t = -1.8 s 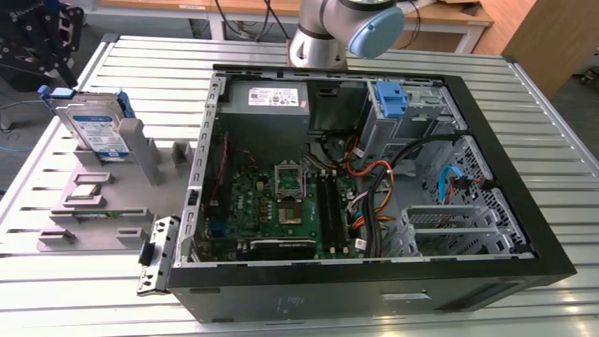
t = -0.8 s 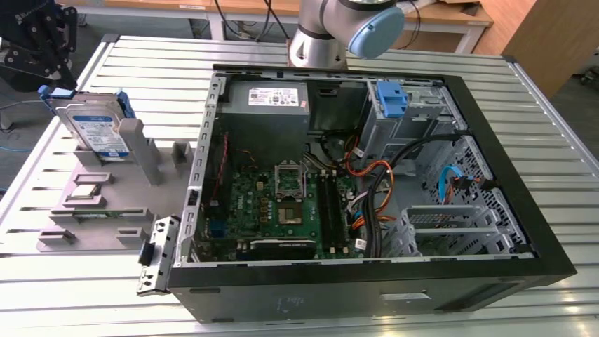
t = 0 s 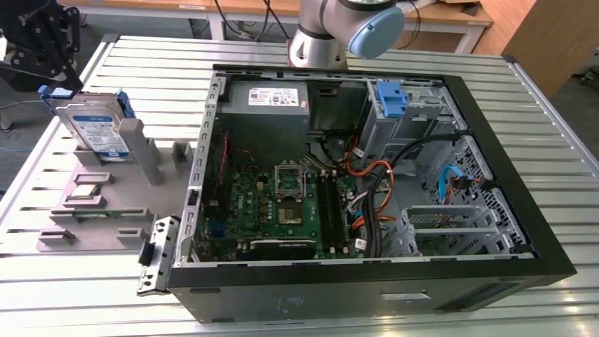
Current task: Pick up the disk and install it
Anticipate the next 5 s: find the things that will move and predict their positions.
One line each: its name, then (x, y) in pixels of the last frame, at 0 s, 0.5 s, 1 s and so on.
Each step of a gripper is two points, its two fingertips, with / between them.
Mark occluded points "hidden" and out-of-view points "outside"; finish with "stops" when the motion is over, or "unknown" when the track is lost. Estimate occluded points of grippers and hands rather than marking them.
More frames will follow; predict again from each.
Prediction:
gripper: (75, 100)/(75, 100) (77, 101)/(77, 101) (81, 103)/(81, 103) (83, 105)/(83, 105) (84, 105)/(84, 105) (82, 104)/(82, 104) (81, 104)/(81, 104) (81, 104)/(81, 104) (85, 100)/(78, 109) (87, 95)/(75, 113) (89, 92)/(72, 115)

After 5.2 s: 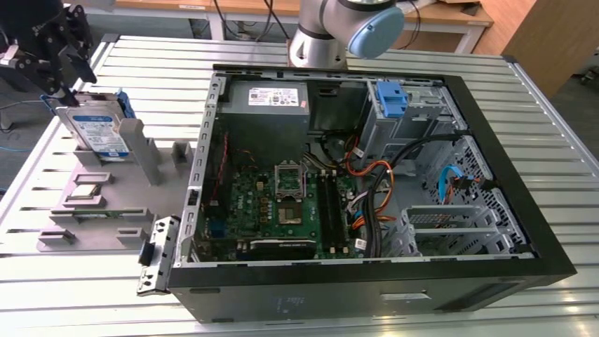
gripper: (89, 93)/(73, 116) (91, 97)/(75, 120) (93, 100)/(78, 123) (96, 104)/(80, 127) (95, 105)/(81, 128) (95, 105)/(82, 128) (96, 107)/(83, 130) stops

